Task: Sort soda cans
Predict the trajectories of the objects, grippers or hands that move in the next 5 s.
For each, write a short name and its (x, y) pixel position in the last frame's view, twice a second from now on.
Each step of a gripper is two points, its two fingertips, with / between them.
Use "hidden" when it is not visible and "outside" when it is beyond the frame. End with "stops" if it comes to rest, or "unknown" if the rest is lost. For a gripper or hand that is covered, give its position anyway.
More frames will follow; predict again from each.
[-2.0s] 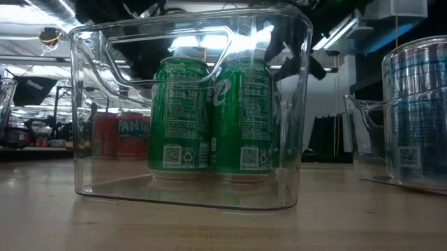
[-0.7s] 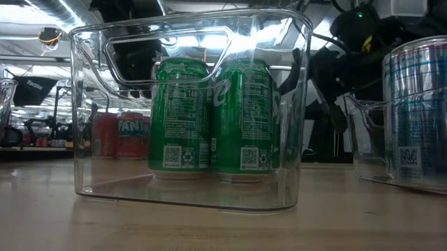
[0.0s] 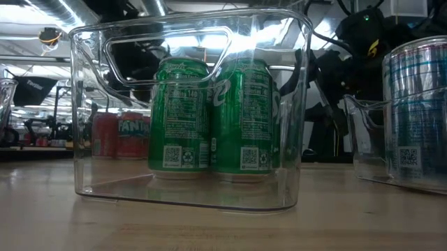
red Fanta can: (131, 135) (131, 135) (131, 135) (132, 135) (136, 126) (148, 82) (117, 51) (29, 7) hidden hidden hidden
robot's left gripper: (131, 105)/(146, 107) (128, 118)/(143, 121) (127, 130)/(141, 133) (128, 139)/(140, 143) (134, 132)/(144, 135) (150, 92)/(160, 90) (116, 56)/(129, 45) (28, 19)/(43, 2) outside outside outside

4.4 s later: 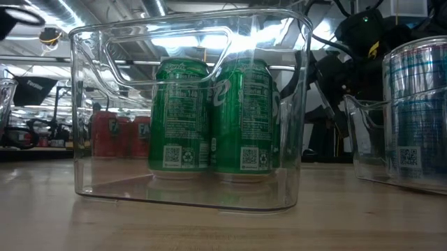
robot's left gripper: outside outside outside outside (5, 58)/(36, 37) (88, 56)/(112, 42) (108, 65)/(133, 63) (102, 82)/(127, 85) (100, 99)/(124, 103) (96, 109)/(121, 113) (95, 121)/(119, 126)

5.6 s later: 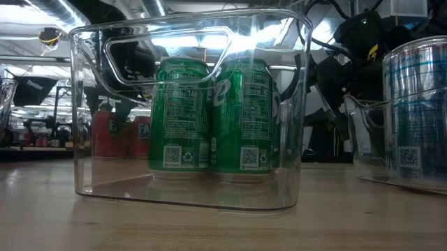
red Fanta can: (106, 134) (105, 134) (111, 113) (115, 88) (102, 49) (61, 18) hidden hidden hidden hidden hidden
clear plastic bin: (5, 113) (5, 113) (5, 113) (5, 113) (5, 113) (5, 113) (5, 113) (5, 113) (7, 117) (10, 123) (11, 124)
robot's left gripper: (95, 125)/(118, 129) (93, 132)/(112, 135) (96, 124)/(113, 126) (106, 91)/(123, 83) (102, 58)/(113, 37) (38, 28)/outside outside outside outside outside outside

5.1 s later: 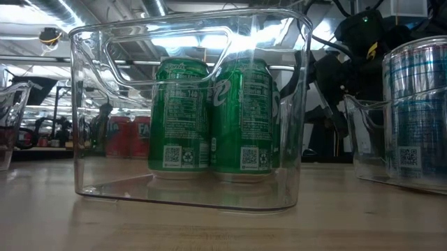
robot's left gripper: outside outside outside (40, 46)/(66, 28) (127, 73)/(147, 67) (136, 86)/(155, 87) (141, 95)/(160, 95) (139, 108)/(157, 108) (141, 110)/(159, 110) (137, 125)/(156, 126) (136, 135)/(154, 137)

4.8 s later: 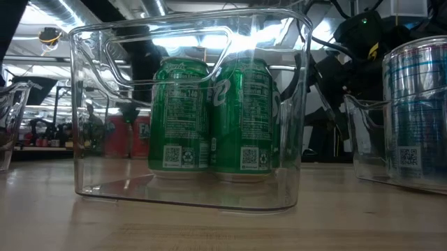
red Fanta can: (143, 137) (143, 137) (143, 137) (142, 100) (127, 62) (54, 16) hidden hidden hidden hidden hidden
robot's left gripper: (137, 131)/(155, 132) (137, 137)/(153, 140) (138, 136)/(152, 138) (144, 106)/(158, 104) (135, 68)/(147, 54) (69, 31)/(82, 1) outside outside outside outside outside

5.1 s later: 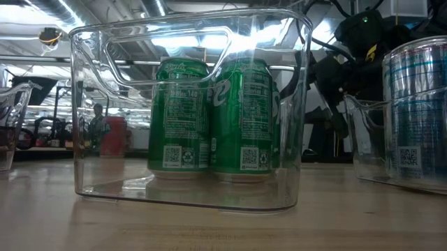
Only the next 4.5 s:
robot's left gripper: outside outside outside outside (136, 24)/(157, 2) (133, 59)/(157, 59) (117, 71)/(140, 76) (113, 90)/(136, 95) (107, 108)/(130, 113) (104, 117)/(127, 121)

